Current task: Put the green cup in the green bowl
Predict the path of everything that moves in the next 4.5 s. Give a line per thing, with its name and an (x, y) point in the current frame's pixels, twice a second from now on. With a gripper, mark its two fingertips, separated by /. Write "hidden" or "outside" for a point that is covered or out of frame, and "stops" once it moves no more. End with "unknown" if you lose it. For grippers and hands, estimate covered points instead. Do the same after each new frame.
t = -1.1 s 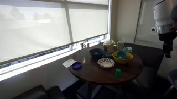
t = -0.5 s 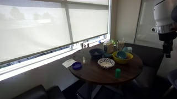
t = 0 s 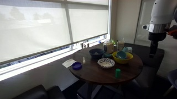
small green cup: (118, 73) (118, 73) (118, 74) (118, 73) (119, 67) (120, 57) (115, 47) (106, 43) (101, 44) (100, 46)
gripper: (153, 50)/(151, 57) (128, 59)/(129, 67) (117, 71)/(119, 77) (116, 73)/(117, 75) (119, 59)/(119, 61) (125, 53)/(126, 55) (115, 44)/(114, 45) (106, 41)/(105, 42) (102, 43)/(100, 43) (101, 46)/(99, 47)

